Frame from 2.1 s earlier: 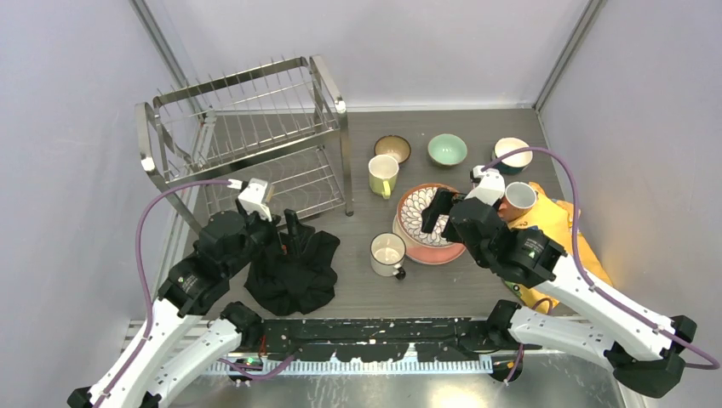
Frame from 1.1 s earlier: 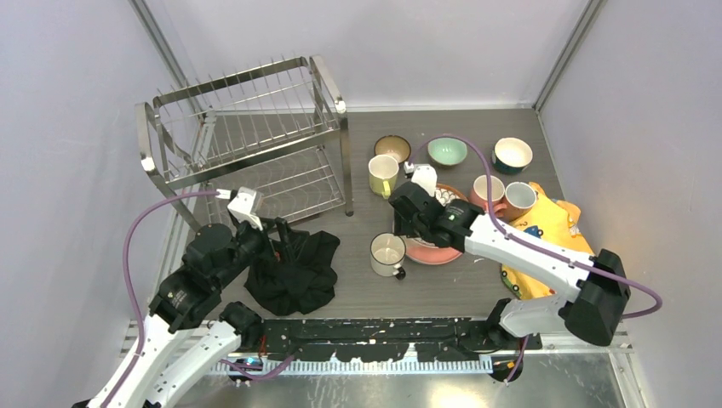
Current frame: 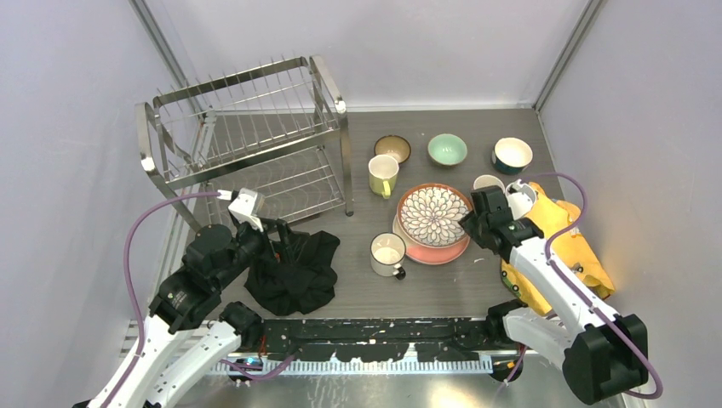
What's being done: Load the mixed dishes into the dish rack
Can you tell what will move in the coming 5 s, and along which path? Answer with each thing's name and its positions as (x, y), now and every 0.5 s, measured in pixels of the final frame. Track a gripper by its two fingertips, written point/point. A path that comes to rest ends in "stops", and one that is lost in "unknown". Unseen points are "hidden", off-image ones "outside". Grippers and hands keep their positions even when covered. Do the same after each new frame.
flower-patterned plate with brown rim: (433, 214) (433, 214) (433, 214) (435, 217) (441, 215) (439, 208) (404, 219) (372, 230) (369, 221) (363, 221) (359, 224)
left gripper: (289, 257)/(271, 261) (289, 257)/(271, 261) (289, 257)/(271, 261) (289, 257)/(271, 261) (292, 251)/(274, 257) (301, 238)/(284, 247) (326, 215)/(306, 234) (339, 220)/(323, 230) (339, 226)/(330, 231) (338, 227)/(331, 232) (334, 231)/(327, 235)
right gripper: (461, 224)/(472, 205) (455, 231)/(467, 216) (453, 234)/(464, 224) (455, 234)/(463, 237) (462, 233)/(466, 238) (461, 226)/(466, 233) (431, 230)/(438, 237) (402, 233)/(409, 239) (398, 224)/(405, 231) (393, 224)/(400, 230) (394, 220)/(406, 232)

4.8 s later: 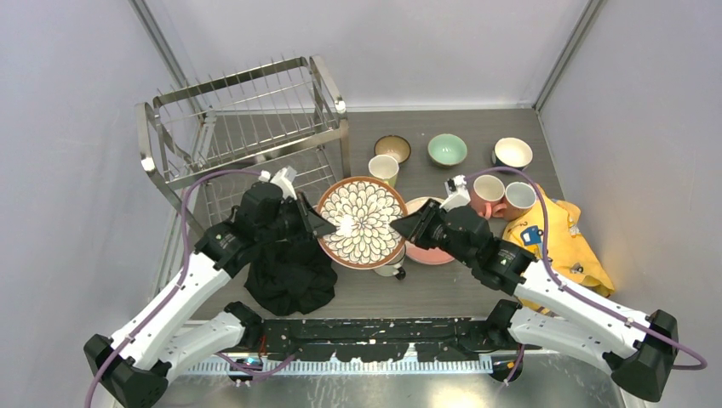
flower-patterned plate with brown rim: (361, 222) (354, 229) (357, 212) (350, 177) (323, 140) (266, 108) (209, 85) (171, 74) (156, 82) (157, 96) (158, 104)
left gripper: (336, 229)/(329, 233) (328, 234)/(323, 239) (329, 217)/(324, 222) (320, 184)/(315, 189) (296, 156)/(292, 162) (253, 148)/(247, 151) (213, 135)/(205, 137) (187, 120)/(179, 122) (176, 119)/(168, 121) (176, 123)/(168, 125) (176, 126)/(168, 129)
right gripper: (390, 223)/(398, 231) (400, 214)/(423, 234) (423, 213)/(441, 237) (426, 215)/(443, 238) (429, 219)/(444, 241) (429, 221)/(444, 243) (425, 223)/(441, 245) (424, 224)/(440, 245) (428, 226)/(443, 247) stops

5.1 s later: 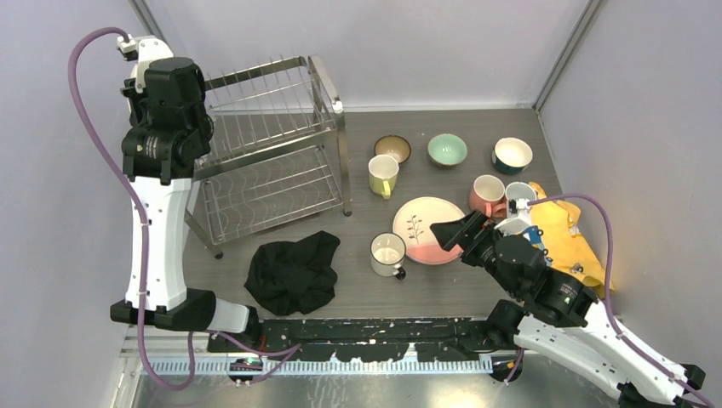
left gripper: (176, 127)/(168, 130) (179, 126)/(157, 126) (185, 115)/(122, 109) (189, 104)/(100, 103) (187, 104)/(121, 126) (228, 142)/(176, 164) (282, 192)/(240, 205) (337, 242)/(304, 246) (346, 255)/(316, 259) stops
right gripper: (431, 227)/(447, 249) (429, 227)/(444, 248) (429, 227)/(444, 248) (432, 226)/(446, 247) (439, 226)/(451, 246) (433, 229)/(444, 248) (423, 235)/(433, 251) (413, 240)/(422, 254) (429, 238)/(437, 252) (458, 231)/(471, 245) (454, 235)/(467, 247)

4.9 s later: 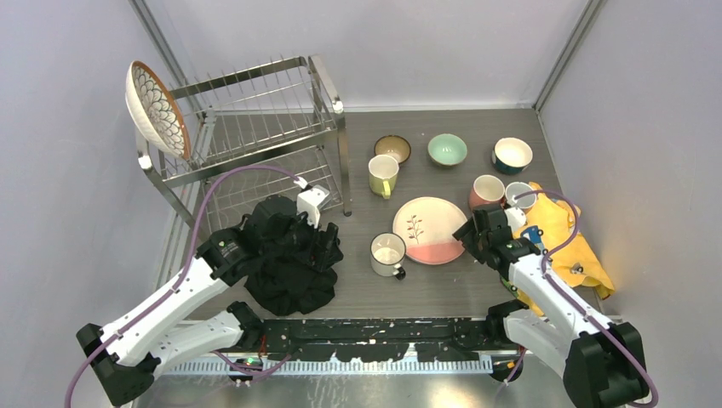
left gripper: (342, 256)/(312, 260) (342, 256)/(312, 260) (356, 247)/(331, 262) (398, 244)/(374, 266) (425, 243)/(398, 251) (440, 240)/(412, 237) (441, 236)/(411, 235) (436, 221)/(407, 225) (435, 220)/(406, 224) (441, 231)/(409, 233) (444, 237)/(413, 236)

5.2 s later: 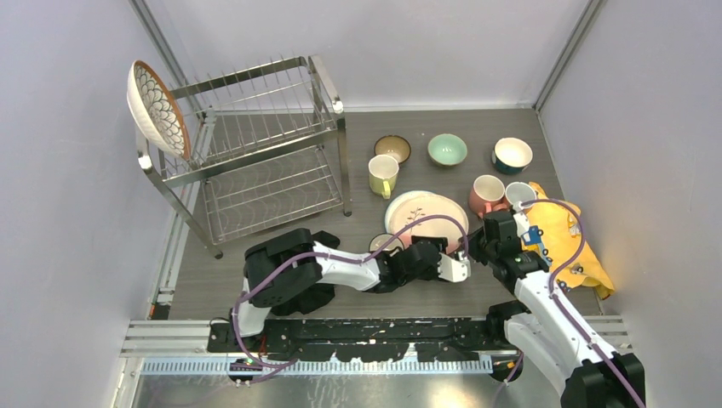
cream and pink plate: (429, 223) (431, 220) (431, 219) (433, 218) (437, 218) (439, 216) (441, 210) (439, 194) (442, 182) stops
left gripper: (446, 239)/(414, 238) (449, 242)/(420, 240) (450, 241)/(420, 238) (450, 235)/(419, 234) (446, 229)/(414, 230) (434, 214)/(402, 222) (439, 187)/(413, 217) (418, 152)/(410, 193) (405, 166)/(394, 181) (412, 180)/(395, 182) (413, 180)/(401, 183)
right gripper: (459, 238)/(467, 248) (461, 229)/(469, 243) (453, 222)/(466, 239) (451, 222)/(464, 235) (452, 224)/(462, 234) (455, 224)/(463, 232) (456, 218)/(462, 226) (456, 205)/(461, 214) (462, 196)/(467, 205) stops

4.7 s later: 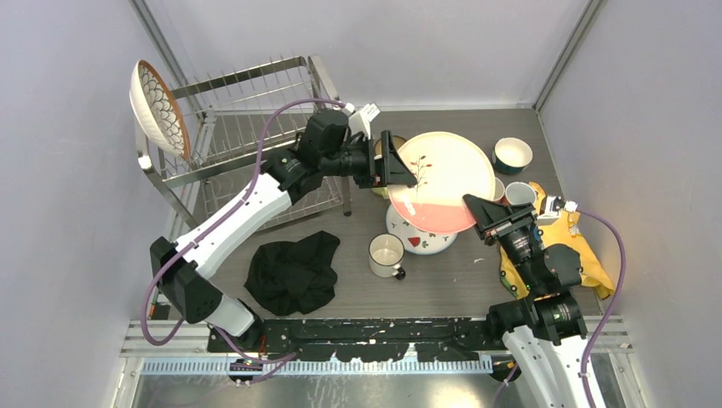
cream and pink plate: (441, 183) (438, 183) (427, 180) (414, 158) (381, 102) (334, 59) (281, 43) (235, 41) (217, 56) (208, 75) (199, 90)
left gripper: (416, 181)/(399, 184) (411, 179)/(403, 183) (401, 177)/(395, 183) (389, 159)/(383, 165) (359, 112)/(354, 119) (318, 78)/(314, 86) (273, 64)/(267, 73) (237, 66)/(230, 71) (221, 78)/(213, 81) (213, 92)/(205, 95) (205, 106)/(197, 108)
right gripper: (464, 196)/(468, 205) (461, 197)/(466, 207) (463, 195)/(463, 216) (463, 194)/(459, 215) stops

